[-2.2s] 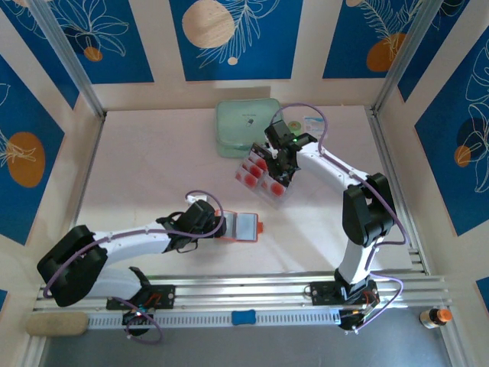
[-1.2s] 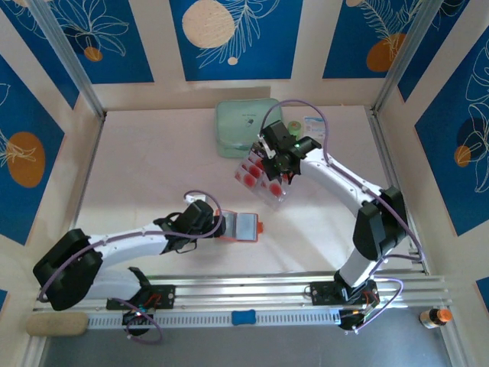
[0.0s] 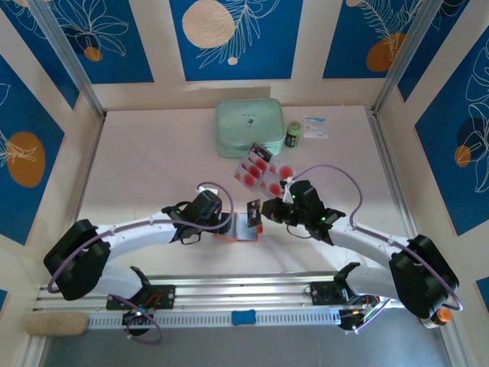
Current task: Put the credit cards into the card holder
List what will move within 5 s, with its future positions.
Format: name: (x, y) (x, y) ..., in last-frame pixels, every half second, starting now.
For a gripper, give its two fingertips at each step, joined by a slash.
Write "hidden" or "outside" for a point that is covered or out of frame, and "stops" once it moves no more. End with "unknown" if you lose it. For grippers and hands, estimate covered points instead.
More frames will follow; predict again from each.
black credit card: (254, 213) (243, 217) (240, 218) (238, 219) (236, 219) (237, 222) (237, 223) (237, 225) (237, 226) (233, 227) (230, 227)
robot's left gripper: (200, 215)/(225, 219) (196, 221)/(220, 226) (192, 225)/(217, 229) (192, 225)/(217, 229) (192, 226)/(216, 229) (192, 226)/(216, 229) (192, 226)/(216, 229) (192, 226)/(216, 229) (192, 226)/(216, 229) (192, 226)/(216, 229) (192, 221)/(217, 224)
robot's right gripper: (262, 208)/(262, 208) (251, 212)/(251, 212) (248, 214)/(248, 214) (245, 211)/(245, 211) (244, 212)/(244, 212) (245, 216)/(245, 216) (245, 219)/(245, 219) (247, 221)/(247, 221) (246, 222)/(246, 222) (238, 223)/(240, 223) (236, 219)/(242, 219)

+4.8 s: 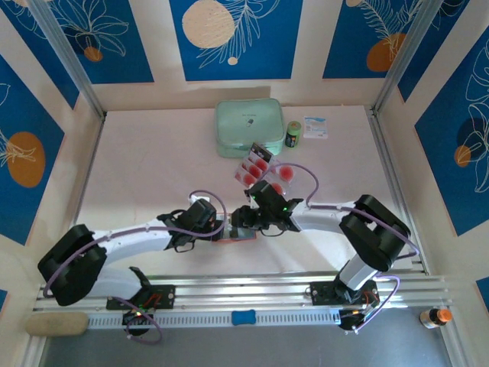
black credit card: (231, 227) (229, 227) (227, 228) (224, 228) stops
robot's left gripper: (192, 224)/(217, 227) (186, 222)/(212, 224) (182, 228)/(208, 229) (182, 228)/(207, 229) (180, 226)/(206, 226) (180, 229)/(206, 229) (180, 228)/(206, 229) (180, 226)/(206, 226) (183, 215)/(209, 214) (203, 216)/(228, 216) (206, 219)/(231, 221)
robot's right gripper: (234, 221)/(242, 222) (235, 218)/(236, 218) (233, 224)/(233, 224) (227, 226)/(227, 226) (231, 222)/(231, 222) (232, 226)/(232, 226) (230, 228)/(230, 228) (232, 224)/(232, 224) (244, 211)/(244, 211) (251, 212)/(251, 212) (251, 216)/(251, 216)

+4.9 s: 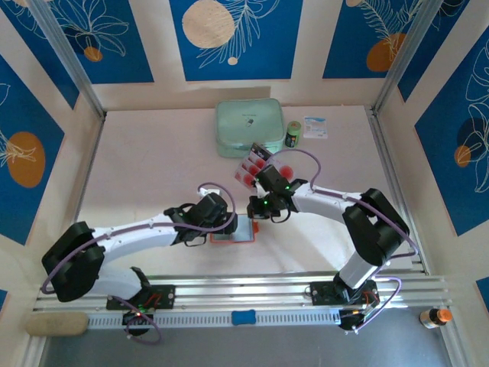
robot's left gripper: (206, 218)/(231, 220) (207, 220)/(233, 222) (208, 222)/(233, 224) (209, 225)/(230, 228) (210, 226)/(229, 228) (210, 226)/(230, 228) (208, 225)/(229, 228) (195, 219)/(218, 220) (190, 221)/(213, 222) (192, 225)/(215, 227) (193, 225)/(216, 227)
robot's right gripper: (251, 214)/(251, 214) (250, 220)/(250, 220) (245, 221)/(245, 221) (244, 221)/(244, 221) (244, 219)/(247, 220) (241, 221)/(245, 221) (233, 219)/(243, 221) (215, 212)/(227, 214) (207, 214)/(221, 217) (211, 210)/(225, 213) (242, 220)/(258, 220)

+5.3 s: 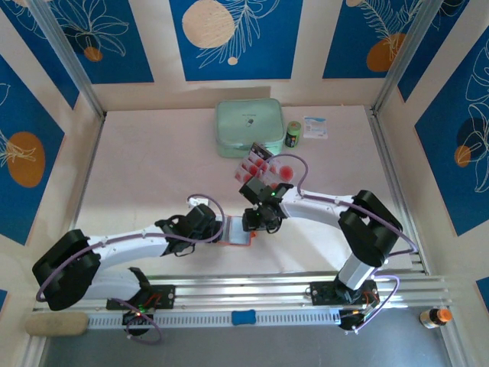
red and white credit card: (274, 187) (274, 187) (274, 187) (274, 187) (274, 187) (272, 187) (270, 187) (266, 183) (258, 204) (249, 215) (242, 218)
robot's right gripper: (250, 227)/(261, 226) (264, 229)/(264, 229) (265, 218)/(277, 217) (266, 179)/(274, 178) (272, 178)/(279, 176) (272, 182)/(276, 180) (272, 182)/(272, 182) (268, 176)/(268, 176) (262, 200)/(262, 200) (253, 210)/(253, 210) (249, 213)/(249, 213)

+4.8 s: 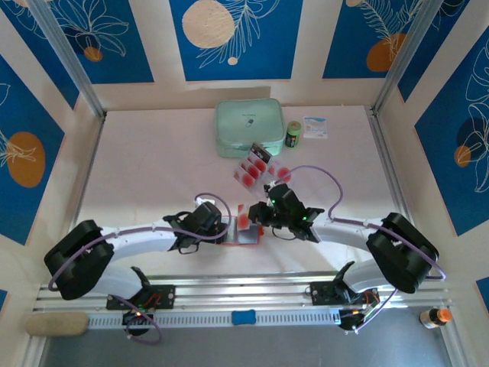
orange card holder: (238, 231) (237, 231) (236, 231) (235, 231) (235, 231) (235, 231) (235, 231) (235, 231) (235, 231) (231, 232) (227, 232)
red and white credit card: (243, 217) (240, 219) (238, 220) (238, 218) (238, 219) (238, 222) (237, 225) (236, 229) (235, 231) (231, 232) (226, 233)
robot's left gripper: (198, 226)/(221, 230) (197, 228)/(220, 231) (196, 228)/(219, 231) (196, 227)/(219, 230) (194, 229)/(217, 232) (194, 229)/(217, 232) (194, 229)/(217, 232) (194, 229)/(217, 232) (194, 229)/(217, 232) (194, 229)/(217, 232) (184, 228)/(208, 230)
robot's right gripper: (250, 212)/(250, 212) (247, 215)/(247, 215) (245, 215)/(245, 215) (245, 213)/(245, 213) (244, 215)/(244, 215) (244, 218)/(244, 218) (243, 221)/(243, 221) (244, 225)/(244, 225) (244, 228)/(244, 228) (239, 229)/(239, 229) (235, 229)/(235, 229)

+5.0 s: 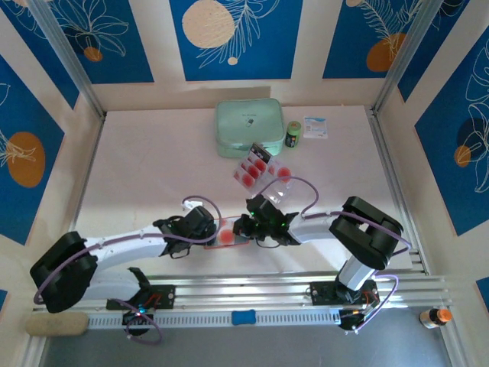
red and white credit card: (226, 233) (227, 232) (222, 232) (221, 232) stops
robot's left gripper: (185, 228)/(209, 230) (176, 231)/(200, 231) (180, 228)/(204, 228) (182, 228)/(206, 227) (182, 228)/(206, 227) (182, 228)/(206, 228) (179, 227)/(204, 226) (174, 234)/(199, 233) (176, 233)/(201, 233) (176, 229)/(201, 229) (174, 225)/(199, 223)
robot's right gripper: (235, 229)/(235, 229) (235, 228)/(235, 228) (231, 227)/(231, 227) (231, 225)/(236, 226) (230, 226)/(230, 226) (225, 227)/(225, 227) (226, 225)/(226, 225) (228, 231)/(228, 231) (225, 232)/(225, 232) (229, 233)/(229, 233) (231, 234)/(231, 234)

